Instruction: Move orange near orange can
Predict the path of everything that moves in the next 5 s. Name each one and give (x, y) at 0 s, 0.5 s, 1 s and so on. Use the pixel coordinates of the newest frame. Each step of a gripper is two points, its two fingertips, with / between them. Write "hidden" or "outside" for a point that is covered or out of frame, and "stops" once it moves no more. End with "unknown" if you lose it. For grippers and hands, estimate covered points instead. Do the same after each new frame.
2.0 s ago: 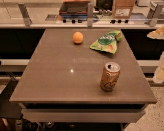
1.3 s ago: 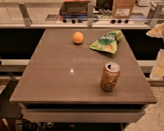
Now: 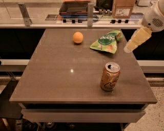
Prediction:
robot gripper: (126, 50)/(139, 23) (124, 47)/(137, 21) (117, 46)/(132, 21) (108, 46)/(124, 22) (100, 47)/(117, 25) (94, 46)/(111, 26) (91, 46)/(108, 26) (86, 45)/(102, 26) (81, 44)/(96, 25) (78, 44)/(90, 25) (76, 44)/(87, 26)

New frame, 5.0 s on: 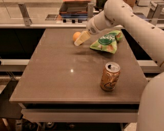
orange fruit: (78, 38) (78, 38) (78, 38) (78, 38) (78, 38) (78, 38) (77, 38) (79, 36) (83, 32) (92, 36) (101, 41)
robot gripper: (76, 44)/(87, 26) (76, 45)/(87, 27) (76, 45)/(86, 27) (76, 46)/(85, 28) (75, 47)/(84, 28) (76, 44)/(80, 33) (75, 43)/(77, 36) (77, 41)/(79, 33) (82, 37)/(83, 29) (92, 42)/(92, 34) (101, 47)/(101, 38)

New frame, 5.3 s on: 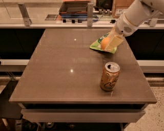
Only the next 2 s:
orange fruit: (107, 44) (112, 48) (113, 50) (113, 52) (112, 55)
robot gripper: (107, 50)/(107, 41) (113, 54)/(111, 45) (115, 56)/(113, 47) (114, 58)/(112, 47) (115, 61)/(109, 48)

